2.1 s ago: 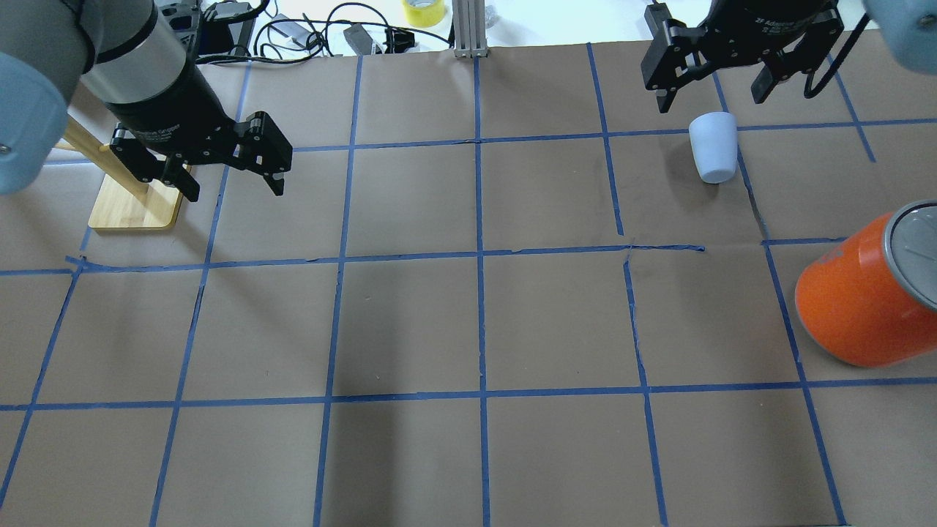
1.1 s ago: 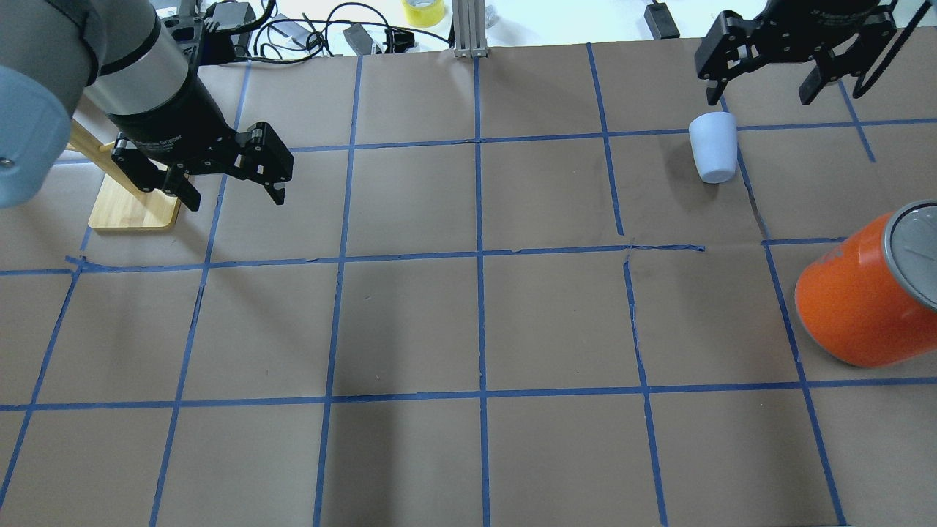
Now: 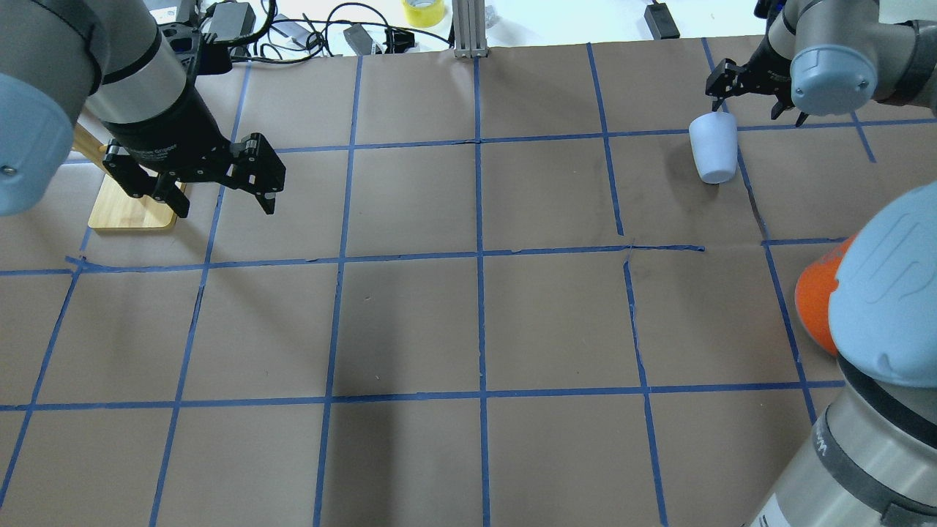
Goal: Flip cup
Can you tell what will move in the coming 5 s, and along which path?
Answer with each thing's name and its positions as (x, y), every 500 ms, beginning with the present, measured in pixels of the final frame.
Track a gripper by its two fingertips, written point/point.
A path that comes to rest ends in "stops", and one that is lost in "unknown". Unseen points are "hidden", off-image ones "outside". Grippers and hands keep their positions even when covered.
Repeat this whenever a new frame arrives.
pale blue cup: (713, 146) (713, 146) (713, 146) (713, 146) (710, 145) (691, 139) (597, 139) (495, 171) (460, 200) (441, 224) (438, 229)
robot's left gripper: (191, 211)/(269, 207) (188, 211)/(267, 208) (184, 211)/(263, 208) (180, 211)/(259, 208) (176, 210)/(256, 208) (170, 211)/(250, 210) stops
robot's right gripper: (719, 106)/(773, 114) (705, 116)/(755, 124) (699, 128)/(748, 131) (692, 133)/(739, 135) (698, 144)/(724, 144) (688, 134)/(702, 133) (579, 131)/(592, 125) (470, 170)/(479, 159) (430, 203)/(433, 189) (432, 236)/(432, 222) (428, 239)/(428, 224)

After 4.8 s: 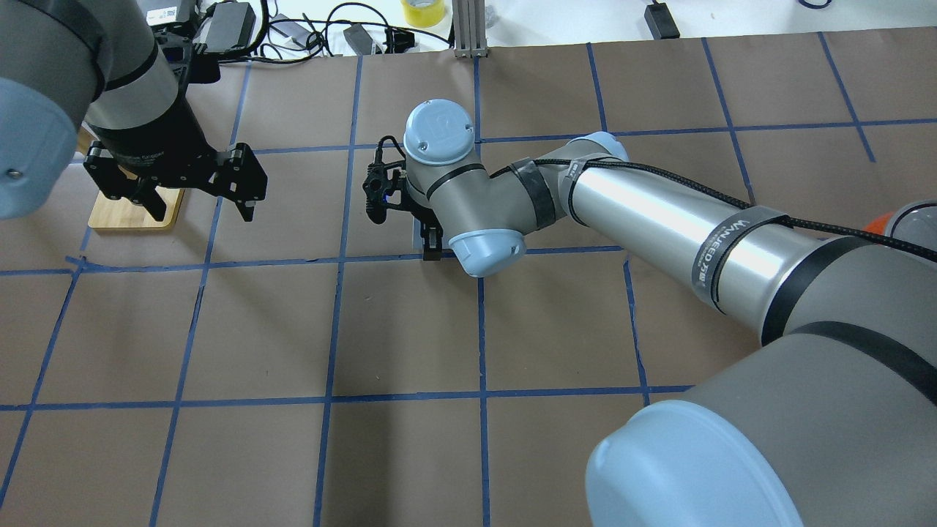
pale blue cup: (441, 230) (435, 228) (435, 228) (435, 228) (435, 228) (435, 228) (435, 228) (435, 228) (435, 227) (433, 224) (415, 216)
robot's left gripper: (167, 215)/(248, 215) (167, 215)/(248, 214) (175, 210)/(254, 208) (185, 207)/(261, 205) (256, 200)/(319, 191) (330, 202)/(380, 188) (370, 203)/(413, 186) (403, 206)/(439, 187) (420, 208)/(442, 195) (423, 208)/(439, 198) (419, 194)/(426, 190)
robot's right gripper: (431, 237)/(431, 224) (428, 246)/(429, 212) (429, 249)/(432, 201) (446, 228)/(455, 179) (521, 188)/(541, 134) (566, 163)/(611, 114) (616, 130)/(690, 103) (648, 118)/(729, 103) (660, 113)/(743, 104) stops

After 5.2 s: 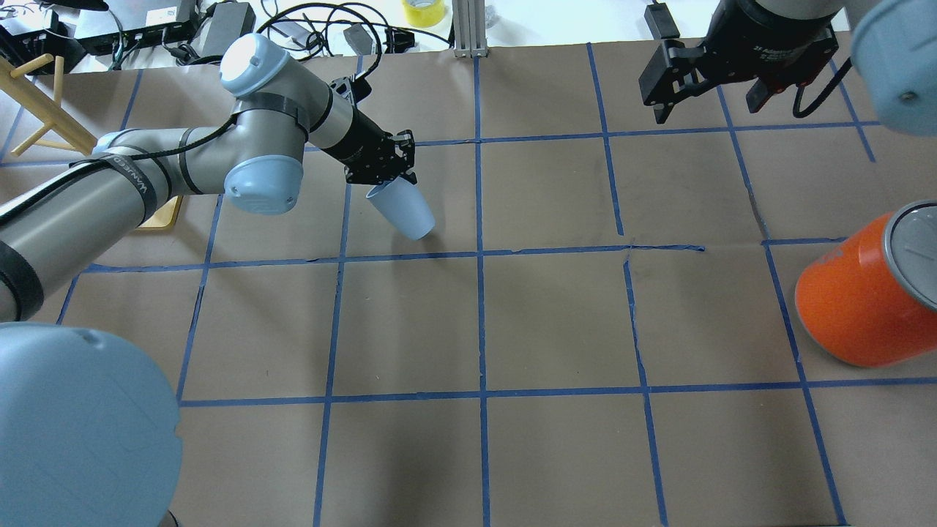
pale blue cup: (401, 206) (368, 170) (301, 136) (274, 143) (269, 164) (272, 173) (277, 180) stops
robot's left gripper: (409, 181)/(413, 179) (381, 147)/(384, 146) (316, 110)/(320, 111) (292, 127)/(296, 128) (286, 148)/(290, 149) (290, 165)/(293, 166) (283, 166)/(299, 171) (238, 149)/(288, 164) (170, 133)/(234, 147) (143, 155)/(218, 155) (206, 181)/(277, 176)

